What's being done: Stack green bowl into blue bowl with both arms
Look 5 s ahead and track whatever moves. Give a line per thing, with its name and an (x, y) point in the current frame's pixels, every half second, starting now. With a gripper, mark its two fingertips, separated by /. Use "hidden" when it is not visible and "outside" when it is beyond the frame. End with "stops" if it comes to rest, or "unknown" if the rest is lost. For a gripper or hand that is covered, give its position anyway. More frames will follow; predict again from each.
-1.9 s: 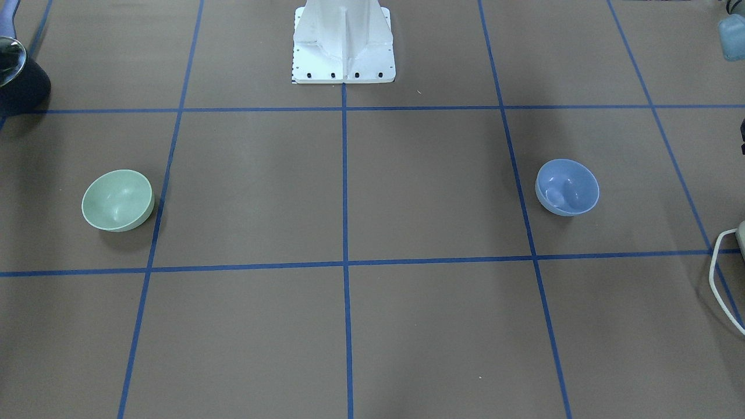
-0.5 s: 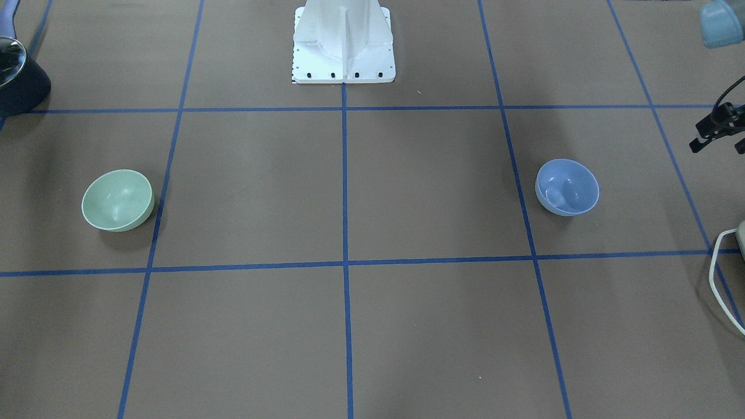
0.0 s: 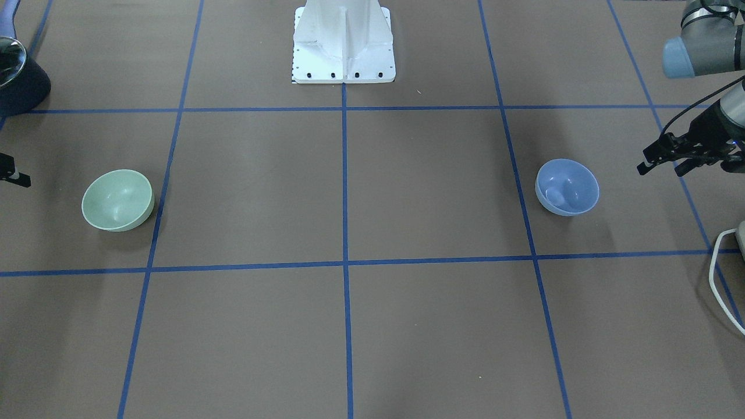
green bowl: (118, 200) (118, 200) (118, 200) (118, 200) (118, 200) (123, 200) (131, 200) (135, 204) (139, 208) (148, 211) (188, 209)
blue bowl: (567, 187) (567, 187) (567, 187) (567, 187) (567, 187) (564, 189) (559, 192) (541, 193) (524, 194) (500, 195) (421, 191)
robot's left gripper: (677, 173)/(641, 172) (650, 184)/(616, 183) (630, 189)/(596, 189) (616, 191)/(586, 191) (606, 191)/(582, 191) (597, 191)/(583, 191) (585, 191)/(582, 191) (583, 190)/(581, 190) (571, 188)/(570, 188) (519, 189)/(518, 190) (431, 182)/(429, 183)
robot's right gripper: (21, 187)/outside (60, 205)/(24, 222) (83, 211)/(48, 226) (96, 211)/(67, 224) (111, 210)/(82, 224) (105, 215)/(92, 221) (100, 218)/(98, 219) (99, 218)/(98, 219) (99, 221)/(97, 222) (119, 232)/(117, 233) (169, 223)/(167, 224)

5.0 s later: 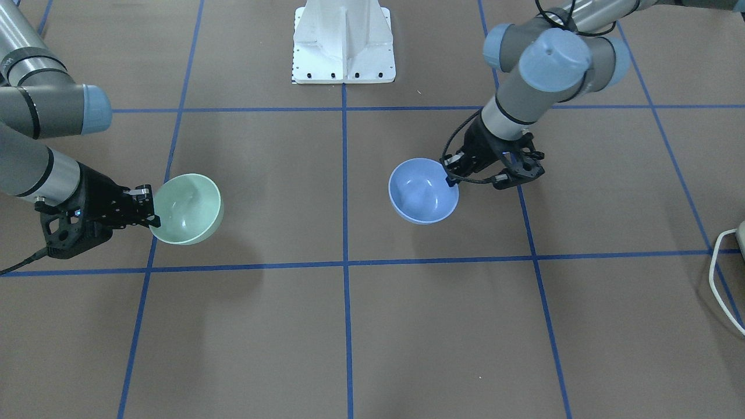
green bowl: (186, 210) (228, 189) (263, 176) (297, 163) (323, 164) (339, 179) (342, 185) (342, 190) (343, 194) stops
blue bowl: (424, 191) (356, 194) (347, 197) (344, 200) stops
robot's left gripper: (433, 182)/(432, 183) (382, 185)/(380, 185) (371, 190)/(369, 191) (393, 186)/(372, 189) (449, 190)/(414, 191) (489, 198)/(453, 198) stops
robot's right gripper: (167, 224)/(165, 224) (196, 207)/(194, 208) (236, 184)/(233, 185) (264, 175)/(262, 175) (293, 177)/(291, 178) (308, 192)/(306, 192) (312, 199)/(310, 199) (311, 203)/(309, 203) (311, 209)/(309, 209) (312, 208)/(311, 209) (320, 206)/(304, 211)

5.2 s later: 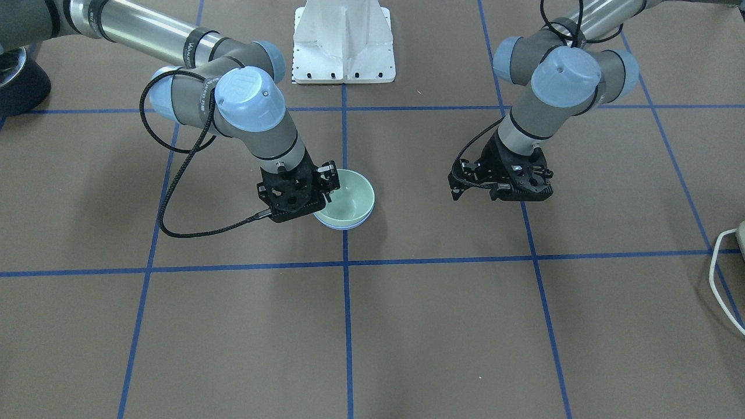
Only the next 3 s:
robot's left gripper: (490, 198)/(455, 198) (532, 202)/(494, 199) (647, 191)/(604, 183) (713, 170)/(668, 163) outside/(717, 145) outside outside
robot's right gripper: (325, 204)/(294, 213) (270, 218)/(222, 230) (183, 229)/(130, 237) (54, 204)/outside outside outside outside

